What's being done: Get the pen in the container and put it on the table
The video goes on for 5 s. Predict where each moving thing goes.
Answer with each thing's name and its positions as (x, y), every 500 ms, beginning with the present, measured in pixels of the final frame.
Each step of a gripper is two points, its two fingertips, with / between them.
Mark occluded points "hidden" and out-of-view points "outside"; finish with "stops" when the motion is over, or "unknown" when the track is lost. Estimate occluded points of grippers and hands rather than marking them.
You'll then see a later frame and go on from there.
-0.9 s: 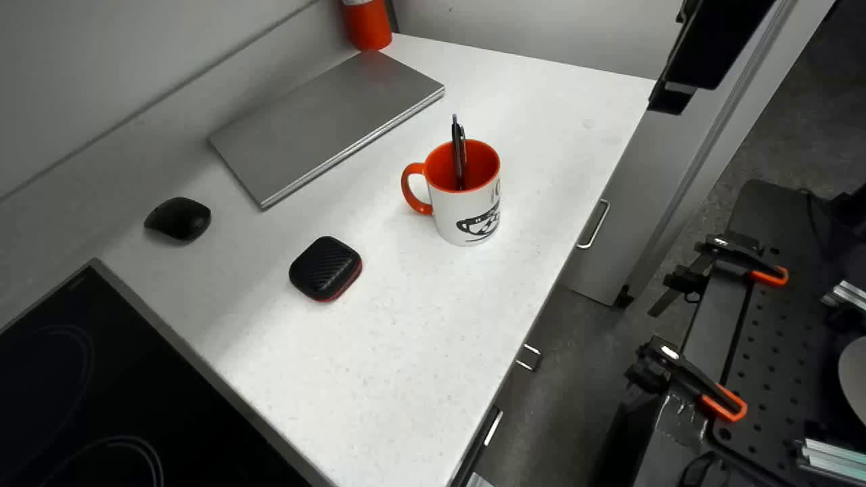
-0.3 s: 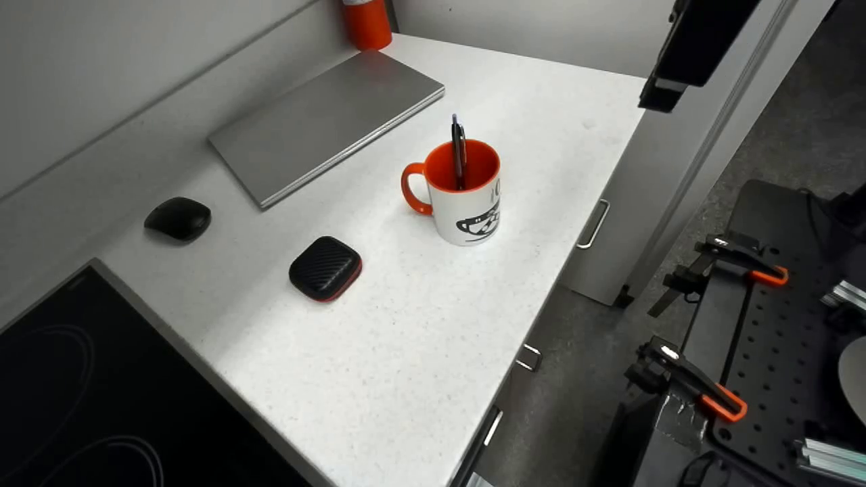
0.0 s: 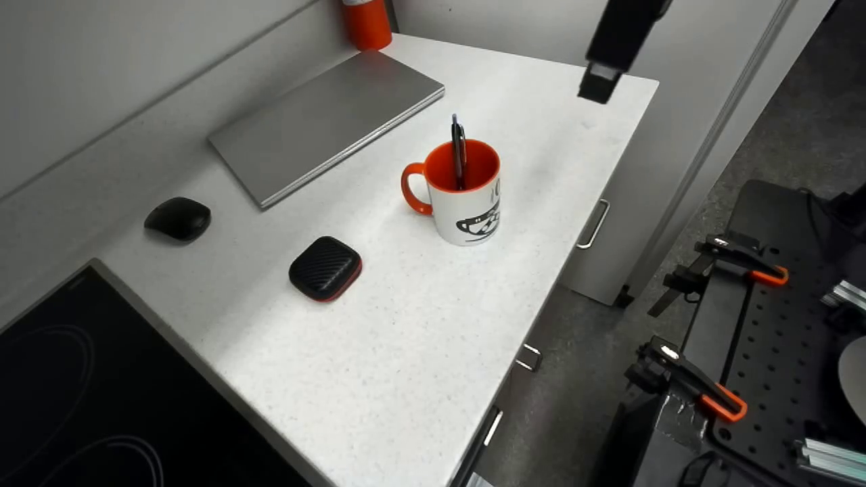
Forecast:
black pen: (460, 169) (460, 169) (460, 169) (460, 169) (460, 169) (460, 169) (466, 167) (468, 158) (469, 88) (514, 55) (557, 88)
gripper: (629, 25)/(596, 91) (538, 69)/(500, 114) (528, 71)/(489, 114) (489, 90)/(443, 123) (481, 110)/(435, 140) (475, 123)/(440, 144) (460, 136)/(452, 140) (455, 132)/(448, 136) (413, 46)/(404, 49) outside (539, 66)/(533, 73)

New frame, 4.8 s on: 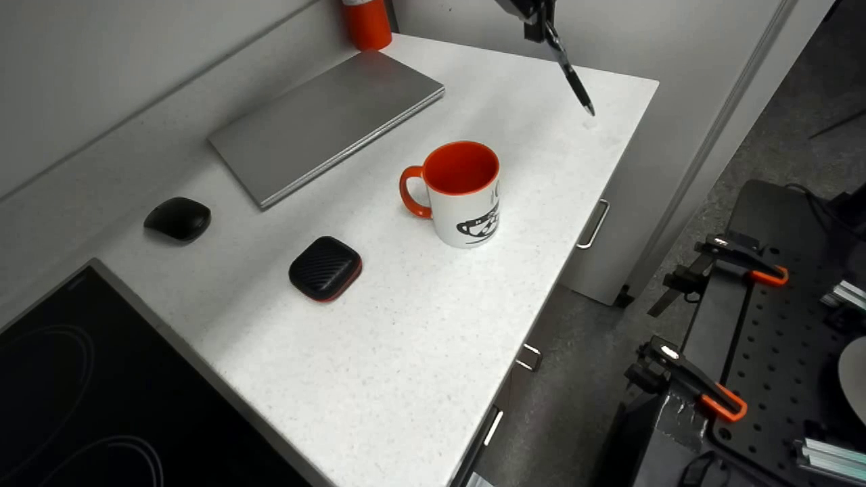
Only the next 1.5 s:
black pen: (568, 70) (539, 114) (524, 129) (522, 130)
gripper: (540, 28)/(534, 35) (514, 93)/(508, 99) (495, 98)/(475, 112) (491, 85)/(446, 111)

